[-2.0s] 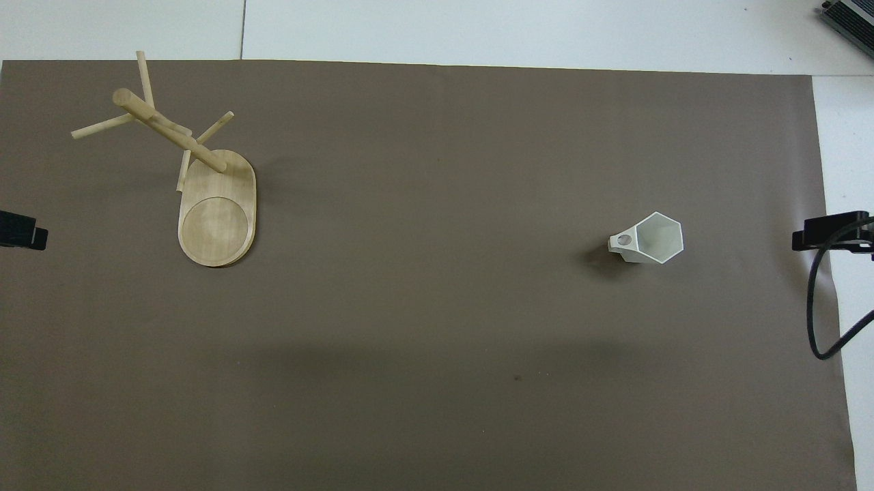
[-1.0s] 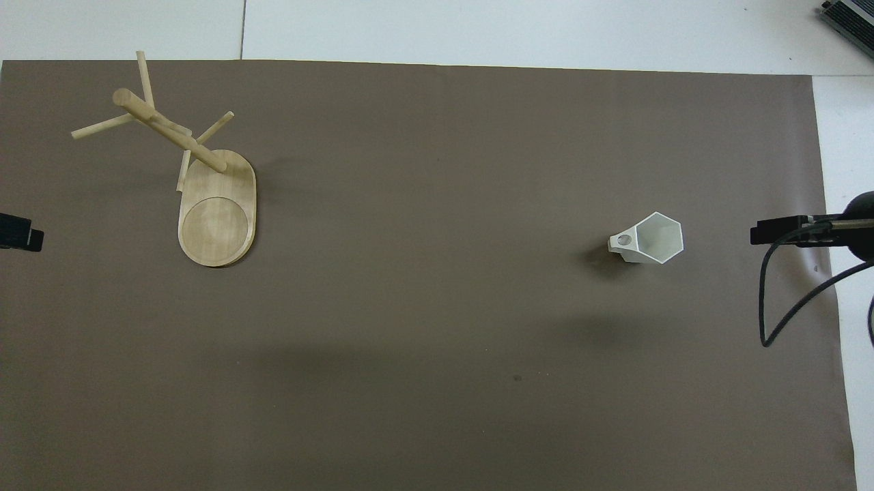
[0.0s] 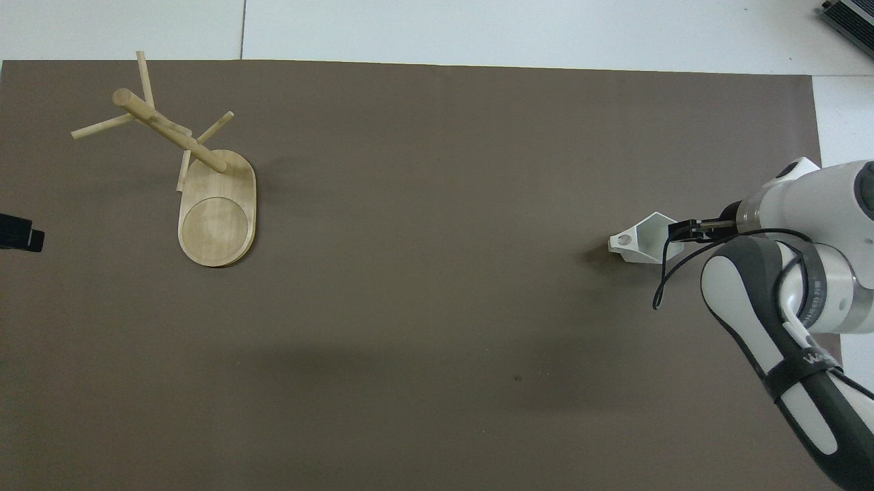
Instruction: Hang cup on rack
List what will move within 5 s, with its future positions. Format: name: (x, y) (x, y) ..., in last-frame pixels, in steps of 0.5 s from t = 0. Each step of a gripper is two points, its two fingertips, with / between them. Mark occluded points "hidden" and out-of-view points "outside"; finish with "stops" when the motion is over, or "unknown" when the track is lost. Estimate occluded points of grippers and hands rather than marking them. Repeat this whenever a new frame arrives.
white hexagonal cup: (649, 240) (649, 240) (649, 240) (651, 236) (635, 228) (597, 214) (512, 190) (422, 210) (367, 214) (347, 220) (321, 244)
robot's left gripper: (30, 240)/outside (30, 240)/outside (31, 240)/outside (33, 243)/outside (34, 244)/outside (35, 245)/outside (59, 238)/outside (116, 217)/(47, 208) (169, 231)/(112, 190) (204, 273)/(172, 205) (259, 295)/(234, 222)
robot's right gripper: (724, 235)/(672, 235) (714, 234)/(664, 233) (704, 231)/(665, 231) (676, 231)/(671, 231) (668, 231)/(666, 231) (622, 209)/(620, 209) (542, 189)/(540, 188) (454, 208)/(453, 208) (401, 214)/(399, 214) (388, 217)/(386, 216) (361, 239)/(359, 239)

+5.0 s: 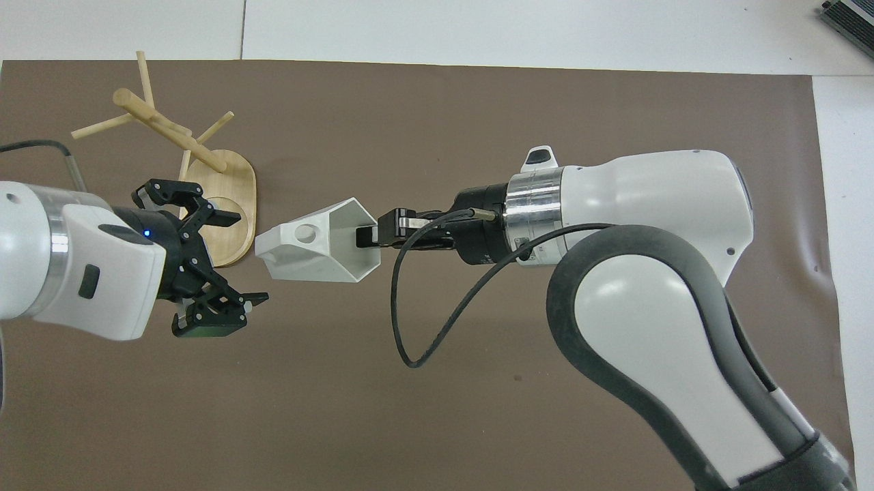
white hexagonal cup: (321, 244) (317, 247) (317, 247) (319, 247) (323, 246) (327, 245) (332, 245) (324, 244) (269, 233) (245, 226) (248, 209)
robot's left gripper: (258, 295)/(233, 222) (278, 292)/(255, 220) (290, 284)/(267, 212) (305, 289)/(283, 218) (314, 285)/(296, 231) (318, 285)/(299, 233) (321, 286)/(302, 234) (319, 286)/(299, 235) (254, 275)/(231, 230) (244, 272)/(208, 239) (258, 254)/(217, 229)
robot's right gripper: (362, 239)/(359, 238) (358, 242)/(356, 241) (360, 241)/(357, 240) (361, 241)/(359, 241) (365, 239)/(363, 238) (367, 239)/(359, 238) (389, 244)/(346, 239) (526, 199)/(476, 204) (669, 216)/(612, 229) (760, 241)/(700, 244) (824, 244)/(758, 242)

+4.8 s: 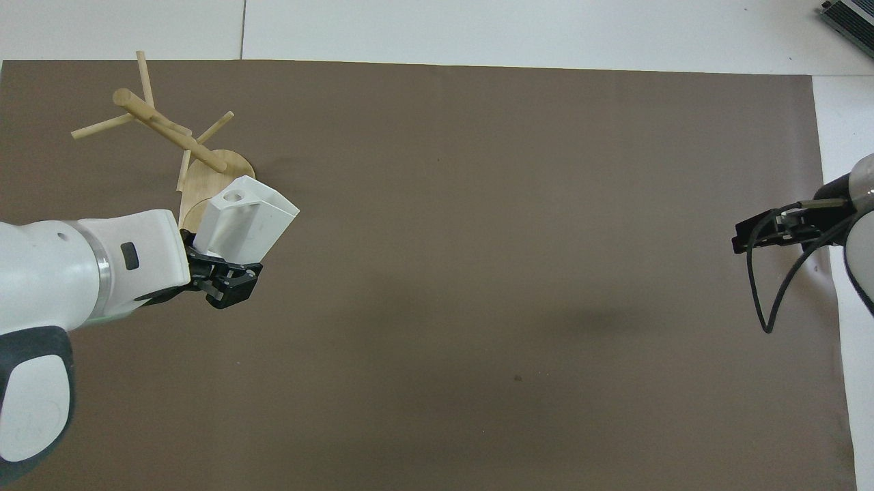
white hexagonal cup: (246, 222) (253, 180) (237, 161) (224, 144) (223, 143) (215, 140) (213, 141) (209, 141) (206, 139) (205, 139) (189, 138)
robot's left gripper: (253, 267)/(213, 241) (264, 218)/(223, 197) (263, 188)/(223, 171) (241, 180)/(199, 166) (244, 178)/(203, 167) (241, 173)/(202, 167) (243, 172)/(205, 169) (240, 165)/(203, 169) (241, 163)/(207, 171) (240, 163)/(206, 171) (223, 162)/(189, 171)
robot's right gripper: (801, 244)/(737, 245) (850, 249)/(783, 244) (869, 249)/(800, 243) (838, 241)/(769, 240) (855, 244)/(785, 240) (858, 229)/(788, 224) (860, 218)/(789, 211) (862, 205)/(791, 198) (861, 206)/(790, 199) (852, 230)/(782, 223) (851, 238)/(781, 232)

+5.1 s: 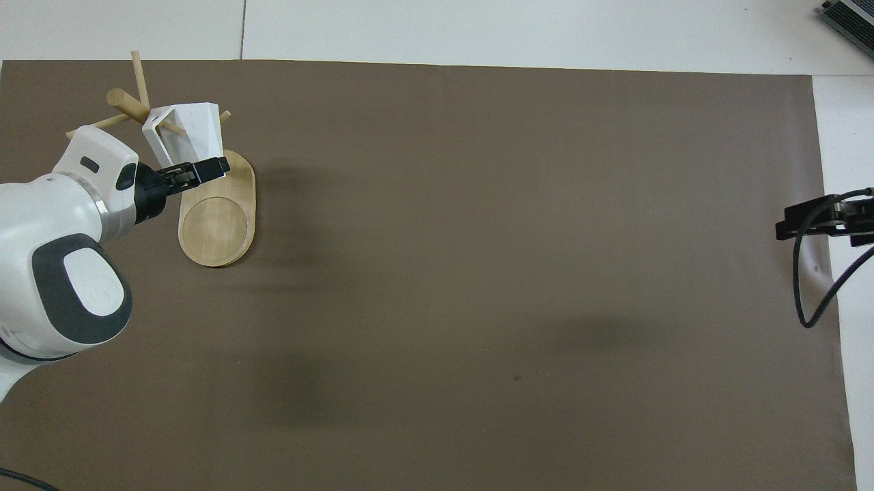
robot's left gripper: (222, 162)/(189, 171) (224, 162)/(190, 172) (224, 157)/(180, 169) (179, 162)/(126, 167) (109, 193)/(38, 190) (99, 219)/(23, 211) (120, 251)/(45, 239) (60, 259)/outside (31, 257)/outside (33, 261)/outside (37, 266)/outside

